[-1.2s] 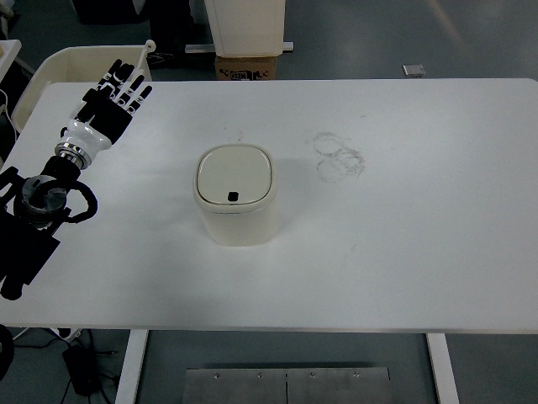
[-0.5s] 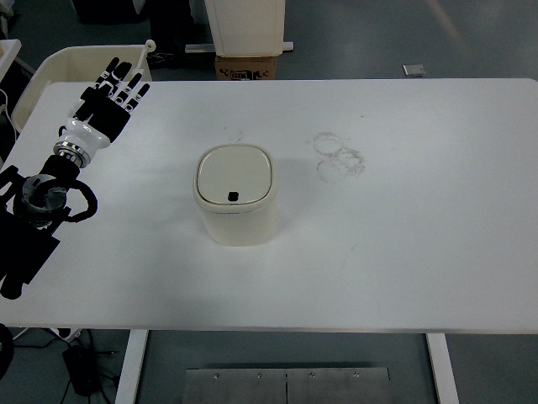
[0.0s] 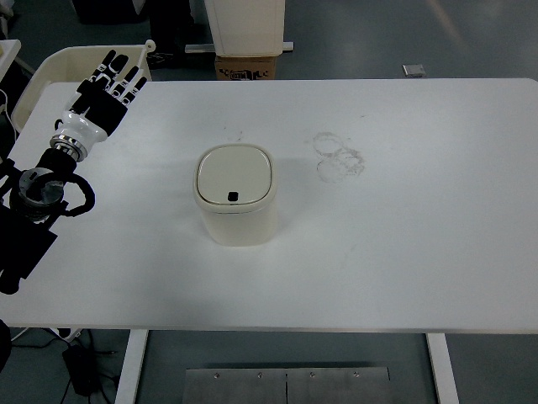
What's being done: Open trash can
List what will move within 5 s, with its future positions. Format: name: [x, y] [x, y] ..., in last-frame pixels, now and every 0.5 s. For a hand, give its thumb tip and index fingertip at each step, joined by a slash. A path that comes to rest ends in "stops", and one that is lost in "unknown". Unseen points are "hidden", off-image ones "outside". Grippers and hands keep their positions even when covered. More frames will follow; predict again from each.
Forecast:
cream trash can lid: [235, 174] [235, 174] [235, 174] [235, 174] [235, 174] [235, 174] [235, 174] [235, 174] [235, 174] [234, 174] [233, 160]
black and white robot hand: [121, 56]/[113, 51] [119, 39]/[111, 32] [101, 19]/[94, 9] [110, 30]/[117, 17] [143, 60]/[170, 43] [157, 131]/[199, 92] [171, 201]/[228, 141] [193, 242]/[253, 183] [214, 242]/[274, 184] [215, 243]/[272, 185] [220, 228]/[277, 169]

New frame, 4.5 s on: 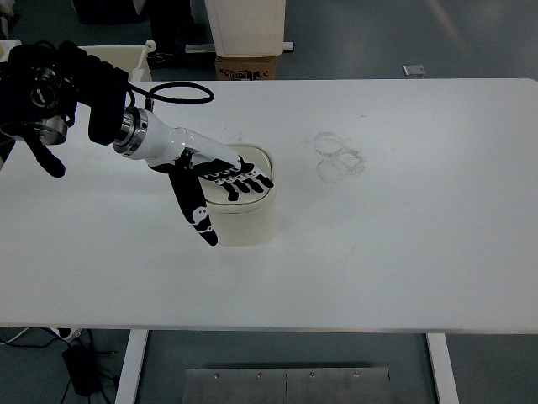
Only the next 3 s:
cream trash can lid: [235, 174] [233, 161] [232, 147] [232, 134] [231, 127] stops
black and white robot hand: [214, 243]/[272, 186] [220, 229]/[277, 169] [225, 215]/[282, 152] outside outside [74, 3]/[77, 0] [87, 43]/[83, 34]

